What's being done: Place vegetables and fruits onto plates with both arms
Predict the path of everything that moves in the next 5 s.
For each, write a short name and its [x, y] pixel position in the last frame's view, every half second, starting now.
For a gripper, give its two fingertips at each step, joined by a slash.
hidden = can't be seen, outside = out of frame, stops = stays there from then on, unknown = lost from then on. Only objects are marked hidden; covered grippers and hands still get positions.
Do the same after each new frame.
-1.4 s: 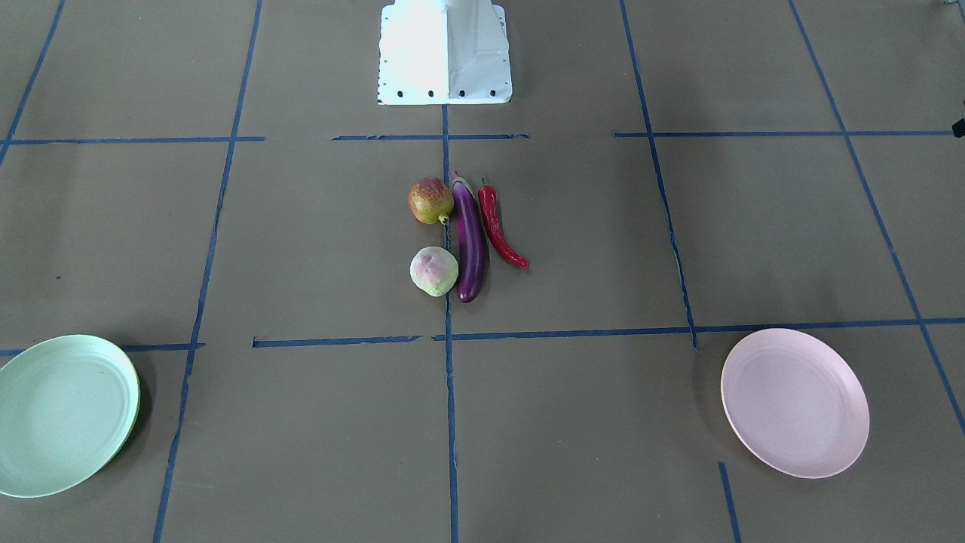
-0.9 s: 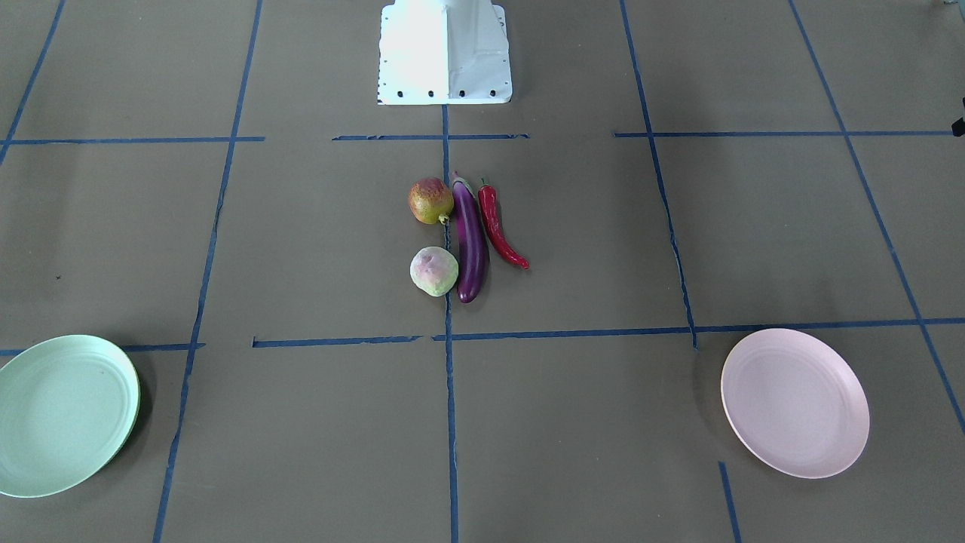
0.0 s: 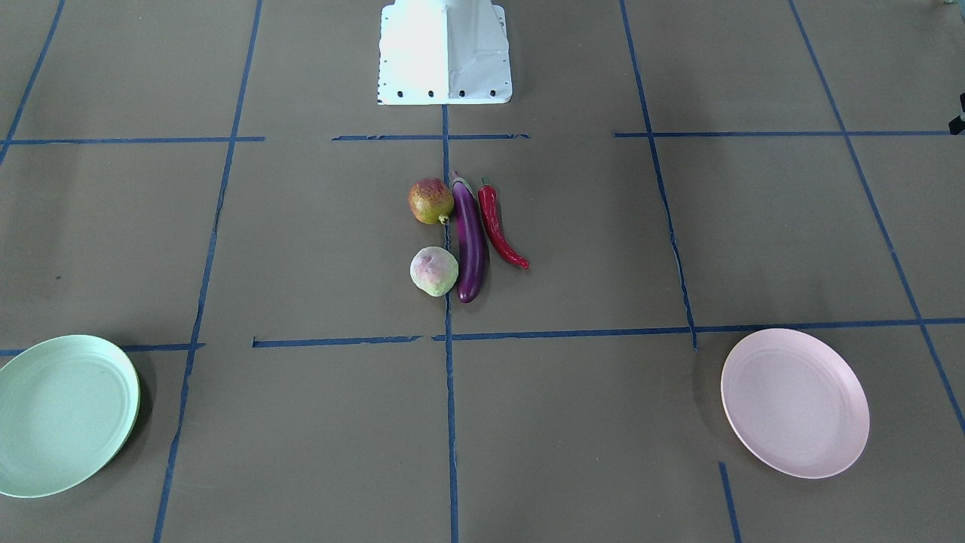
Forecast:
pale green-pink peach: [434, 271] [434, 271] [434, 271] [434, 271] [434, 271] [434, 271] [432, 270] [316, 307] [154, 358] [50, 395] [22, 413]
robot's left gripper: outside/[954, 130] outside/[953, 127] outside/[952, 127] outside/[952, 127] outside/[952, 128] outside/[952, 127] outside/[952, 126] outside/[953, 125] outside/[942, 129] [885, 170]/[834, 158] [708, 191]/[660, 184]
robot's right gripper: outside outside outside [218, 181]/[158, 200] [407, 227]/[349, 232] [457, 273]/[404, 269] [454, 280]/[406, 275] [420, 277]/[375, 275] [223, 347]/[164, 354] [40, 400]/outside [19, 415]/outside

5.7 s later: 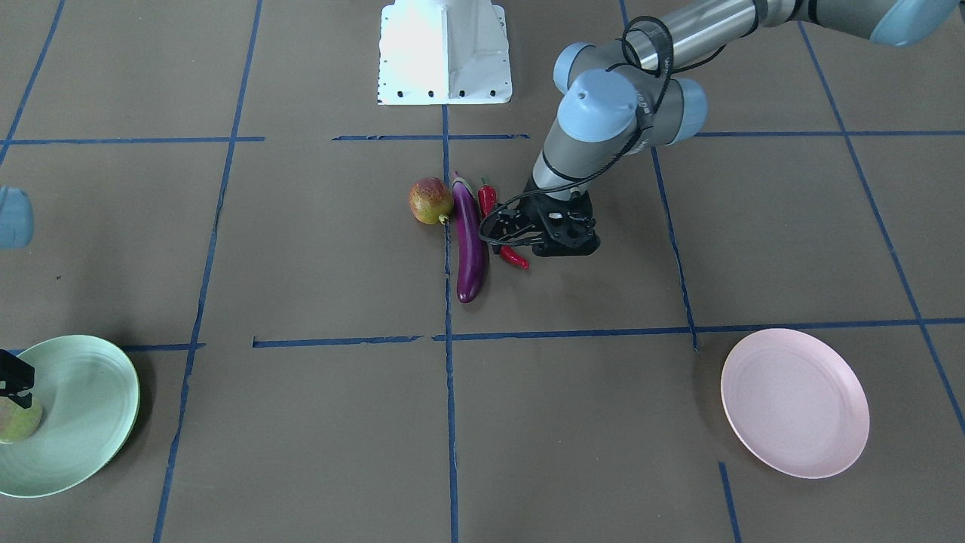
red-yellow pomegranate: [431, 201] [429, 201] [427, 201] [427, 200] [427, 198] [427, 198] [427, 198] [427, 198] [421, 200] [402, 206] [340, 236]
purple eggplant: [470, 238] [469, 242] [468, 245] [528, 282] [612, 334] [682, 363] [746, 383] [810, 403] stops
robot's left gripper: [546, 250]/[496, 252] [496, 262]/[447, 265] [481, 265]/[445, 267] [493, 299]/[472, 304] [596, 352]/[575, 360] [784, 420]/[763, 427] [852, 428]/[804, 440] [842, 424]/[784, 439] [770, 386]/[719, 403] [656, 319]/[611, 335] [554, 231]/[511, 247]
robot's right gripper: [25, 404]/outside [26, 398]/outside [27, 395]/outside [60, 368]/outside [193, 291]/[134, 305] [352, 201]/[302, 207] [418, 165]/[366, 163] [437, 176]/[387, 169] [445, 199]/[397, 189] [443, 211]/[401, 203] [373, 234]/[325, 229]

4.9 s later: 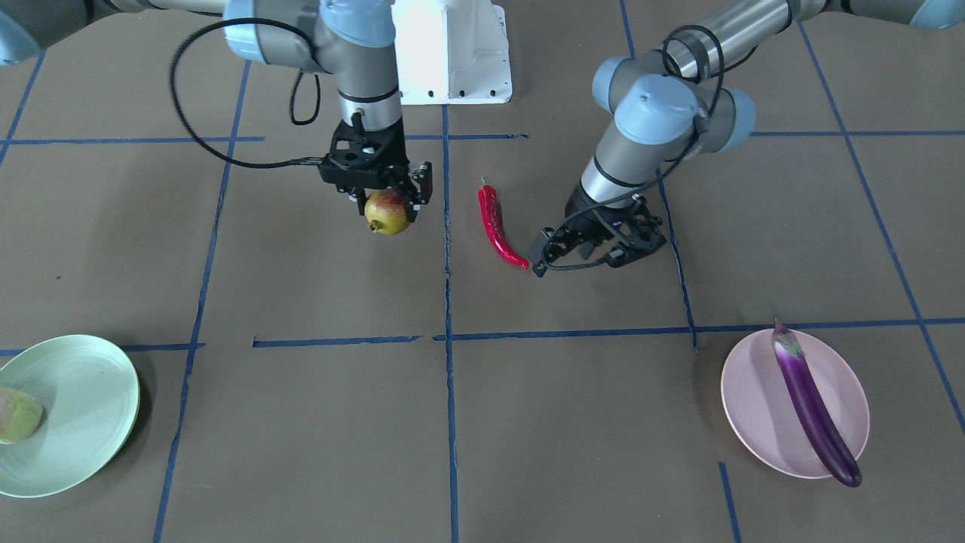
red-yellow pomegranate: [388, 211] [220, 298] [153, 342] [102, 378] [51, 415] [72, 407] [88, 401] [91, 402] stops
red chili pepper: [498, 228] [498, 228] [535, 253] [579, 282] [623, 311] [722, 375] [790, 421] [781, 423] [772, 425] stops
robot's left gripper: [580, 259]/[539, 275] [516, 196]/[473, 211] [498, 210]/[464, 223] [492, 229]/[482, 233] [616, 294]/[606, 299] [762, 371]/[752, 376] [831, 394]/[799, 408] [834, 306]/[779, 319] [870, 200]/[809, 199] outside/[945, 161] outside
robot's right gripper: [409, 221]/[365, 215] [251, 300]/[192, 298] [127, 380]/[57, 382] [83, 424]/[14, 427] [86, 415]/[10, 422] [107, 363]/[36, 376] [112, 335]/[42, 348] [7, 304]/outside outside outside outside

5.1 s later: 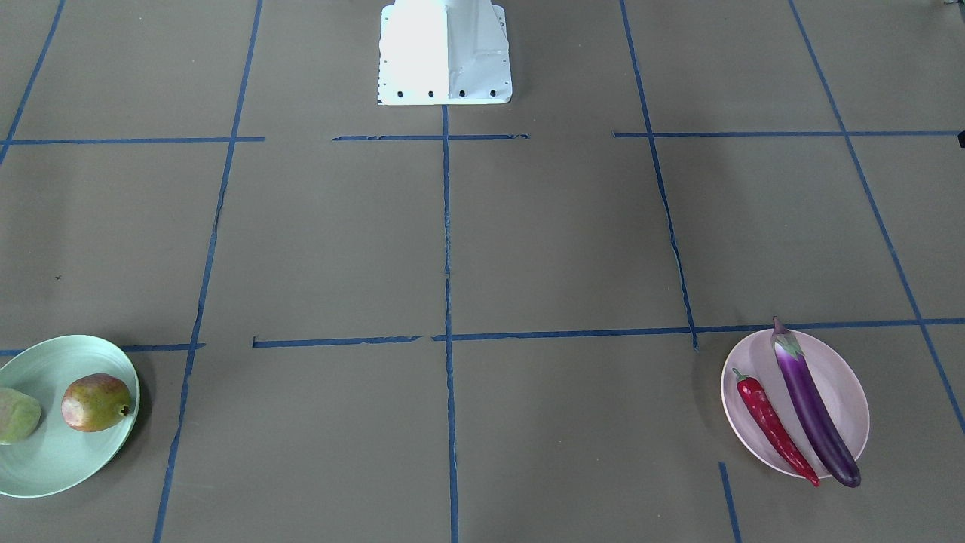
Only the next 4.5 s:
robot's left gripper: outside/[963, 143] outside/[960, 139] outside/[954, 137] outside/[952, 135] outside/[948, 129] outside/[946, 126] outside/[945, 124] outside/[944, 122] outside/[943, 117] outside/[941, 114]

